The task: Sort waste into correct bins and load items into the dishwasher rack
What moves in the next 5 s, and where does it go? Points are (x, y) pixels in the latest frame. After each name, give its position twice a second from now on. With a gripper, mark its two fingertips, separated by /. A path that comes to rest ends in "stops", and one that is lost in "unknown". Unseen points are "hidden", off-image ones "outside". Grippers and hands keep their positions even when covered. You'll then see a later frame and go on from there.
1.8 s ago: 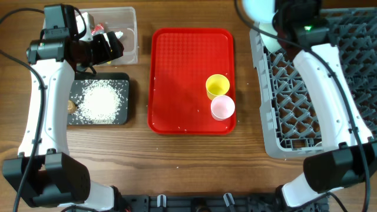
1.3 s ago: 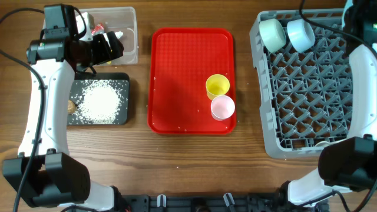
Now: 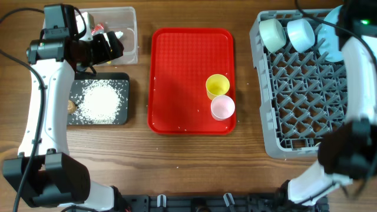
yellow cup: (217, 87) (217, 87) (217, 87) (215, 86) (207, 65) (203, 33) (212, 27) (213, 27) (208, 50) (205, 81) (208, 82)
robot's left gripper: (96, 58)/(123, 48) (97, 58)/(123, 48) (192, 61)/(218, 67) (204, 81)/(205, 81) (174, 39)/(174, 39) (196, 34)/(196, 34) (200, 27)/(200, 27) (202, 29)/(202, 29) (195, 30)/(210, 29) (193, 39)/(204, 38) (185, 54)/(208, 61)
robot's right gripper: outside (240, 49)/(269, 46) (297, 41)/(329, 50) (297, 41)/(328, 51) (277, 31)/(299, 37) (222, 38)/(222, 35) (209, 39)/(208, 35) (220, 31)/(219, 25) (219, 31)/(218, 27) (220, 29)/(219, 22) (285, 8)/(300, 17)

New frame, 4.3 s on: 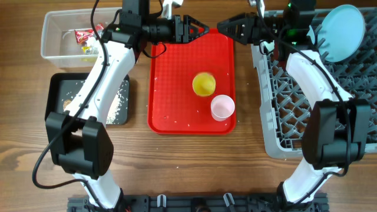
yellow cup: (204, 84) (207, 81) (208, 83) (205, 72) (198, 44) (199, 43) (212, 38) (239, 43) (283, 61) (283, 71) (279, 74)
robot's left gripper: (199, 30)/(208, 30) (191, 54)/(213, 60) (186, 70)/(200, 74) (200, 78)/(200, 78) (194, 46)/(194, 46) (197, 45)/(197, 45) (194, 45)/(199, 43) (192, 46)/(199, 43) (161, 53)/(183, 50) (157, 54)/(180, 51) (157, 58)/(180, 56)
robot's right gripper: (219, 30)/(218, 27) (271, 2)/outside (286, 14)/(320, 16) (277, 29)/(304, 33) (225, 41)/(235, 41) (203, 47)/(204, 43) (198, 49)/(198, 45) (232, 33)/(236, 33) (287, 49)/(307, 53) (279, 59)/(298, 63) (271, 59)/(299, 64)

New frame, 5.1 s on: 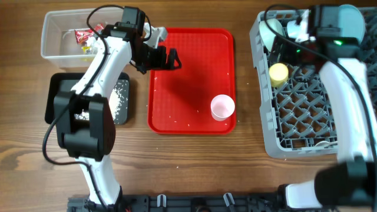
pink cup: (223, 108) (223, 108) (214, 96) (199, 64) (189, 45) (190, 42) (190, 41) (227, 49) (274, 59) (321, 69) (315, 67)
robot's left gripper: (159, 66)/(182, 66) (199, 94)/(216, 110) (211, 96)/(211, 96) (186, 60)/(186, 60) (182, 45)/(182, 45) (182, 41)/(183, 41) (183, 41)/(184, 41) (154, 51)/(170, 48) (147, 52)/(167, 50) (146, 57)/(169, 57) (146, 58)/(169, 58)
robot's right gripper: (273, 50)/(304, 56) (276, 48)/(308, 54) (275, 49)/(307, 55) (230, 39)/(249, 42) (207, 40)/(208, 38) (191, 46)/(190, 43) (190, 44)/(190, 42) (225, 26)/(229, 27) (289, 43)/(311, 46) (315, 64)/(335, 72) (310, 63)/(329, 71)

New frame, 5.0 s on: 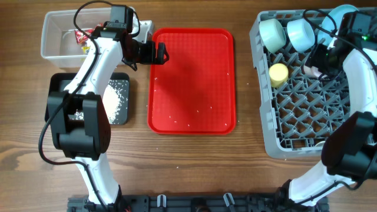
robot's left gripper: (146, 58)/(169, 58) (146, 58)/(169, 58) (146, 58)/(169, 58) (146, 58)/(169, 58) (146, 58)/(169, 59) (146, 58)/(169, 59) (145, 59)/(169, 59) (145, 59)/(169, 59) (145, 59)/(169, 59) (122, 20)/(153, 32) (104, 109)/(134, 112)
robot's right gripper: (310, 63)/(329, 71) (304, 61)/(330, 74) (314, 69)/(333, 78) (317, 71)/(335, 80) (327, 61)/(355, 78) (346, 42)/(371, 73) (309, 77)/(349, 80) (277, 106)/(308, 106) (279, 106)/(308, 108) stops

